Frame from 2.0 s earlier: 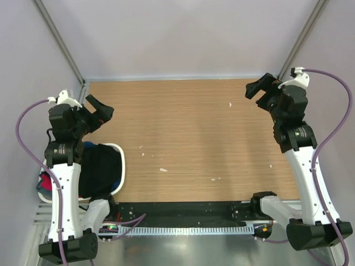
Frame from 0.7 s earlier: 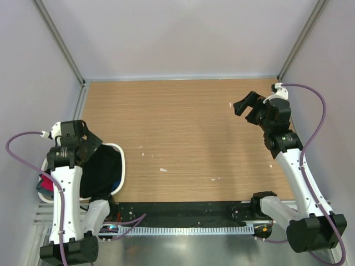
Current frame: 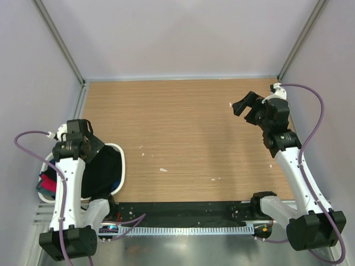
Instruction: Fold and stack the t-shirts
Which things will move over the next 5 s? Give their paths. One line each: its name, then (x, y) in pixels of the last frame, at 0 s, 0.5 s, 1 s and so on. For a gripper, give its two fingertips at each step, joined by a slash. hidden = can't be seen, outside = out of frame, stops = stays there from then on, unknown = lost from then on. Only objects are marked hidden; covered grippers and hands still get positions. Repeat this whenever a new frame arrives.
black t-shirt: (92, 170) (92, 170) (95, 142) (142, 114) (195, 112) (185, 129) (176, 135) (176, 135) (177, 135) (186, 136) (196, 134)
robot's left gripper: (84, 164)/(98, 148) (85, 164)/(89, 157) (77, 123)/(77, 123) (155, 54)/(155, 54) (191, 57)/(191, 57) (137, 143)/(138, 143) (137, 140)/(157, 134) (168, 137)/(187, 135) (183, 140)/(200, 140) (186, 138)/(189, 138) (153, 131)/(153, 131)
robot's right gripper: (234, 104)/(251, 112) (233, 105)/(250, 112) (235, 104)/(251, 112) (255, 90)/(272, 103) (271, 94)/(290, 109) (241, 118)/(260, 127) (209, 117)/(222, 120) (202, 115)/(211, 117) (207, 117)/(207, 117) (221, 123)/(221, 123) (238, 112)/(239, 112)

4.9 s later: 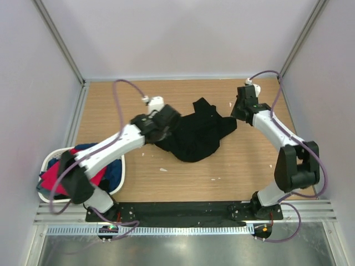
black t-shirt: (196, 133) (191, 145) (189, 157) (189, 157) (189, 157) (189, 157) (189, 157) (189, 157) (188, 156) (186, 155) (184, 154)
robot's left gripper: (161, 132)/(161, 132) (133, 170)/(134, 170) (131, 153)/(153, 148) (165, 149)/(183, 147) (185, 148)/(199, 148) (183, 150)/(190, 150) (178, 143)/(178, 143) (145, 158)/(145, 158) (139, 152)/(139, 152) (129, 120)/(129, 120) (118, 114)/(118, 114)
robot's right gripper: (235, 115)/(235, 115) (261, 121)/(261, 121) (258, 128)/(278, 137) (226, 125)/(240, 130) (227, 130)/(241, 136) (228, 130)/(242, 135) (223, 129)/(235, 134) (204, 134)/(214, 135) (202, 126)/(213, 126) (208, 120)/(221, 121) (212, 121)/(224, 122)

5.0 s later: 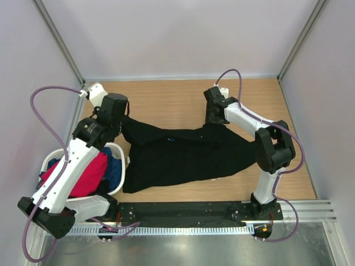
black t-shirt: (184, 154) (184, 155) (185, 156) (186, 155) (186, 152) (186, 152) (186, 152) (185, 150) (176, 135) (176, 121) (202, 132)
robot's left gripper: (118, 114)/(118, 114) (109, 119)/(109, 119) (97, 129)/(97, 128) (92, 130)/(92, 130) (92, 130)/(93, 130) (94, 130)/(94, 130) (94, 130)/(94, 130) (96, 124)/(96, 124) (96, 85)/(96, 85) (81, 66)/(81, 66) (6, 95)/(6, 95)
robot's right gripper: (211, 121)/(223, 122) (214, 130)/(224, 132) (216, 130)/(224, 132) (221, 128)/(227, 130) (222, 120)/(227, 123) (222, 114)/(227, 116) (224, 117)/(228, 118) (229, 112)/(229, 112) (252, 80)/(252, 80) (298, 66)/(298, 66) outside

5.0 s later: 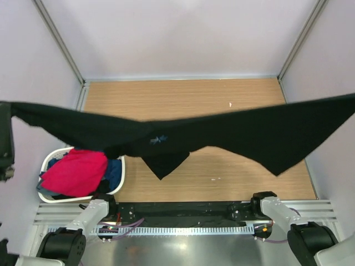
black t-shirt: (202, 132) (180, 177) (197, 159) (195, 101) (195, 85) (190, 141) (191, 160) (198, 152) (204, 142) (204, 144) (204, 147)
robot's left gripper: (6, 95)/(6, 96) (9, 88)/(9, 88) (124, 64)/(124, 64) (133, 44)/(133, 44) (72, 61)/(72, 61) (10, 109)/(10, 109) (104, 64)/(104, 64) (141, 77)/(141, 77) (144, 72)/(144, 72) (148, 83)/(148, 83) (146, 92)/(146, 91)
robot's right gripper: outside outside (282, 81)/(282, 81) (282, 59)/(282, 59) (346, 63)/(346, 63) outside (308, 87)/(308, 87) (269, 103)/(269, 103) (271, 88)/(271, 88) (270, 97)/(270, 97) (273, 95)/(273, 95)

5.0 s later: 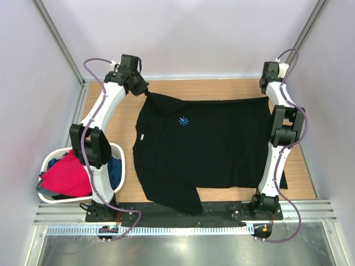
robot's left gripper: (146, 90)/(147, 90) (145, 106)/(145, 106) (144, 107)/(144, 107) (144, 125)/(144, 125) (143, 133)/(143, 133) (147, 126)/(147, 126) (147, 135)/(148, 135) (139, 144)/(154, 131) (138, 117)/(148, 107) (140, 118)/(146, 113) (143, 122)/(147, 118)
robot's right gripper: (273, 94)/(273, 94) (272, 106)/(272, 106) (276, 104)/(276, 104) (275, 113)/(275, 113) (274, 115)/(274, 115) (275, 116)/(275, 116) (275, 115)/(275, 115) (268, 109)/(284, 115) (223, 91)/(238, 94) (183, 134)/(193, 134) (178, 143)/(186, 144)

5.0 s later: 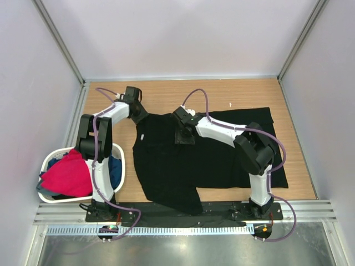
robot's left gripper: (143, 121)/(147, 118) (143, 120)/(145, 119) (140, 119)/(141, 118) (139, 120)/(141, 118) (132, 108)/(146, 100) (141, 146)/(152, 139) (146, 148)/(153, 143) (149, 151)/(152, 149) (150, 150)/(151, 150) (147, 156)/(152, 153) (147, 157)/(151, 155)
robot's right gripper: (178, 144)/(186, 144) (178, 142)/(182, 143) (179, 139)/(180, 139) (181, 143)/(192, 143) (185, 133)/(197, 133) (183, 142)/(189, 142) (184, 144)/(186, 144) (183, 140)/(183, 140) (186, 141)/(186, 141) (183, 144)/(191, 143) (186, 146)/(194, 146)

